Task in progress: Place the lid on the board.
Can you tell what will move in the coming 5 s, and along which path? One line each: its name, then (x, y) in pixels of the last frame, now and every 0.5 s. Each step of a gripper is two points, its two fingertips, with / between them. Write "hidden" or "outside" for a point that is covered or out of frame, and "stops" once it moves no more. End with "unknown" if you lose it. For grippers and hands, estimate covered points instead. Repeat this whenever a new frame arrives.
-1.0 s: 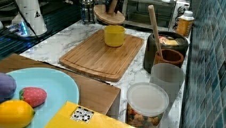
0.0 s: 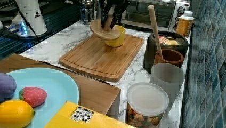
round wooden lid with handle: (105, 28) (100, 38) (95, 47) (93, 52) (93, 47) (91, 51) (90, 54) stops
black robot gripper: (103, 28)/(111, 29) (97, 37)/(106, 38) (92, 47)/(101, 48) (90, 51)/(99, 52) (89, 46)/(99, 46) (86, 50)/(96, 51) (83, 51)/(97, 52) (82, 46)/(101, 48) (82, 45)/(103, 47) stops

